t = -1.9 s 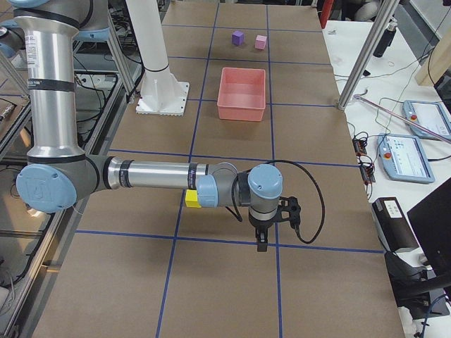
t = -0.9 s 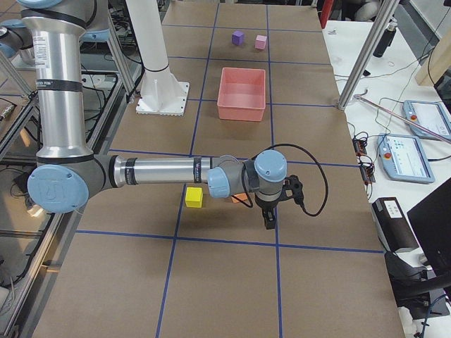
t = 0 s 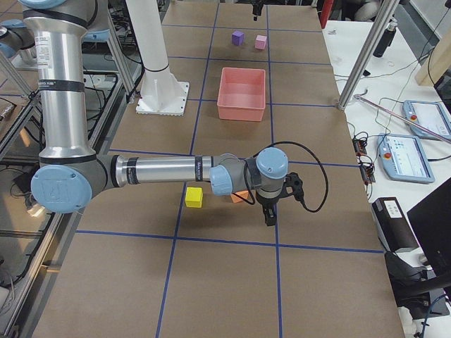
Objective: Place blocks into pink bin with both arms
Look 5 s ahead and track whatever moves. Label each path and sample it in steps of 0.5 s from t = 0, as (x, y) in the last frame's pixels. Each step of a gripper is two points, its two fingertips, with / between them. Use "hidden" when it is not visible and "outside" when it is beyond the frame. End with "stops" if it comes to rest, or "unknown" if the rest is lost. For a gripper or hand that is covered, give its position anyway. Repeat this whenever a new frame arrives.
pink block: (261, 42) (261, 42) (261, 42) (261, 42) (263, 43) (256, 55) (249, 67) (244, 75) (239, 81) (235, 87) (235, 87)
left gripper: (255, 20)/(256, 16) (256, 29)/(257, 25) (257, 38)/(258, 33) (257, 47)/(259, 42) (260, 47)/(261, 41) (254, 59)/(255, 53) (247, 71)/(247, 66) (248, 58)/(249, 53) (252, 39)/(253, 34) (255, 21)/(257, 17) (257, 16)/(258, 12)
right gripper: (271, 225)/(268, 216) (271, 226)/(268, 216) (271, 226)/(268, 216) (271, 226)/(268, 216) (271, 226)/(268, 216) (271, 219)/(268, 210) (271, 212)/(268, 203) (266, 207)/(264, 198) (261, 202)/(258, 193) (256, 198)/(251, 189) (246, 199)/(242, 190)

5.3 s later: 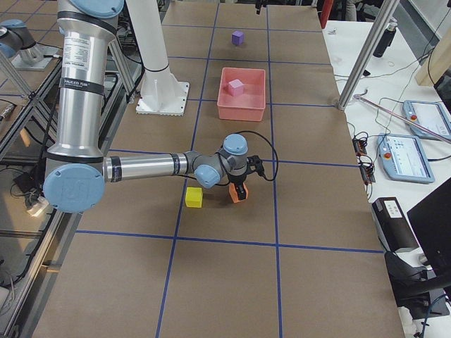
orange block: (238, 192) (246, 178) (252, 144) (252, 107) (245, 95) (243, 101) (242, 106) (241, 109) (241, 109) hidden hidden
left gripper: (258, 14)/(259, 10) (257, 14)/(258, 10) (255, 16)/(256, 12) (253, 19)/(254, 14) (251, 20)/(253, 16) (246, 23)/(249, 19) (241, 27)/(246, 22) (237, 31)/(243, 27) (234, 37)/(242, 33) (235, 42)/(241, 37) (237, 45)/(242, 40)
right gripper: (242, 199)/(237, 190) (251, 183)/(246, 174) (255, 148)/(253, 141) (253, 111)/(253, 105) (246, 98)/(247, 92) (251, 104)/(252, 97) (256, 109)/(256, 102) (259, 116)/(260, 109) (261, 124)/(261, 116) (259, 138)/(260, 131) (254, 156)/(257, 149)

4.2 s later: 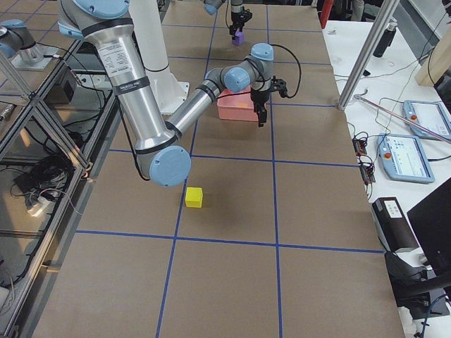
purple block: (237, 38) (239, 41) (240, 43) (242, 46) (236, 67) (231, 87) (227, 101) stops
left gripper: (233, 39)/(241, 35) (236, 43)/(241, 38) (238, 47)/(242, 41) (240, 50)/(242, 44) (241, 56)/(243, 50) (242, 61)/(244, 55) (245, 59)/(247, 54) (251, 43)/(252, 38) (254, 34)/(256, 30) stops
right gripper: (261, 127)/(262, 119) (257, 145)/(259, 137) (253, 162)/(256, 156) (249, 180)/(252, 173) (242, 183)/(243, 176) (235, 186)/(235, 179) (225, 191)/(224, 182) (210, 197)/(210, 188) (200, 201)/(200, 192) (197, 203)/(196, 194) (193, 205)/(192, 195)

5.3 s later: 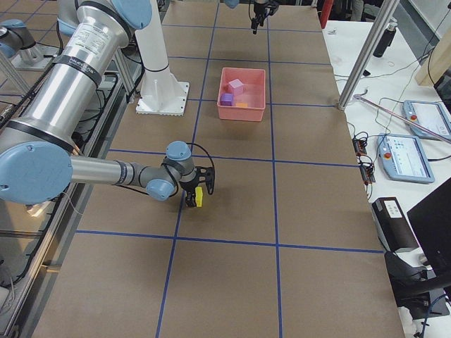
yellow block: (194, 197) (217, 163) (240, 129) (247, 104) (251, 81) (253, 93) (254, 106) hidden hidden hidden (254, 106)
left gripper: (254, 34)/(255, 30) (254, 33)/(255, 29) (254, 32)/(256, 28) (258, 23)/(260, 19) (263, 12)/(264, 8) outside outside outside outside outside outside
right gripper: (192, 206)/(190, 196) (215, 171)/(215, 162) (239, 137)/(240, 128) (245, 111)/(247, 103) (249, 87)/(251, 81) (249, 84)/(251, 77) (251, 83)/(253, 77) (268, 110)/(272, 104) (285, 137)/(290, 132) (286, 171)/(292, 166) (273, 207)/(277, 201)

